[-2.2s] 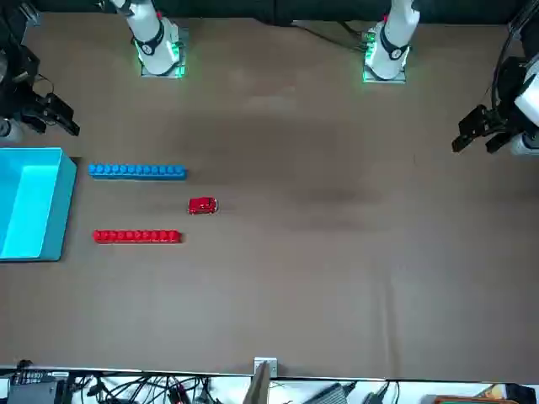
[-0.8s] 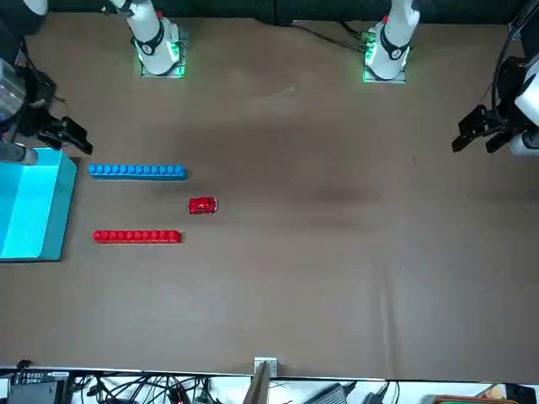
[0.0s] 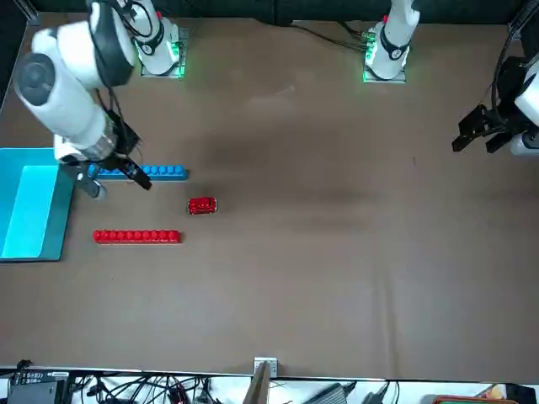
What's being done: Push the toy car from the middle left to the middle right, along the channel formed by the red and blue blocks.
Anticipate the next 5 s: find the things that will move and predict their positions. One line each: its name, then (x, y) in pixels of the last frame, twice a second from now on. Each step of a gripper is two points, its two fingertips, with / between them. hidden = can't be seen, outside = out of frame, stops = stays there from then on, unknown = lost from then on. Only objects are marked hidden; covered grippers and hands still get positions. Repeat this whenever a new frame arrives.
red toy car: (203, 205) (203, 205) (203, 205) (203, 205) (203, 205) (203, 205) (205, 205) (208, 205) (214, 205) (220, 205) (228, 204)
left gripper: (148, 188)/(125, 171) (165, 200)/(150, 179) (178, 212)/(171, 188) (182, 216)/(182, 191) (188, 217)/(189, 193) (192, 218)/(192, 195) (194, 217)/(195, 195) (196, 216)/(198, 196) (203, 214)/(204, 196) (210, 213)/(210, 196) (217, 212)/(218, 196)

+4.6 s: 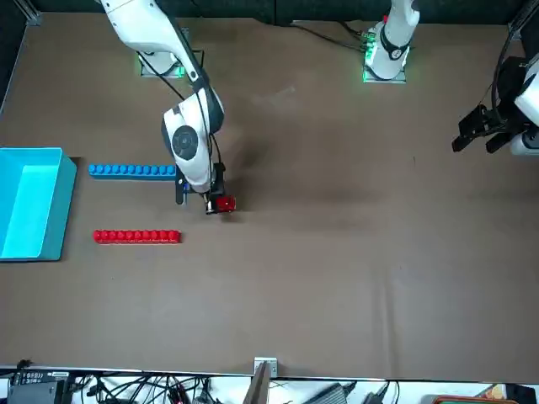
red toy car: (221, 205) (229, 204) (237, 204) (245, 204) (245, 205) (202, 209) (140, 215) (88, 221) (85, 220) (81, 219) (80, 218)
left gripper: (211, 213)/(211, 196) (219, 212)/(219, 196) (226, 211)/(227, 196) (235, 211)/(236, 196) (241, 220)/(241, 195) (243, 224)/(243, 195) (243, 224)/(243, 195) (243, 224)/(242, 195) (219, 221)/(210, 194) (187, 216)/(169, 193) (145, 198)/(115, 182)

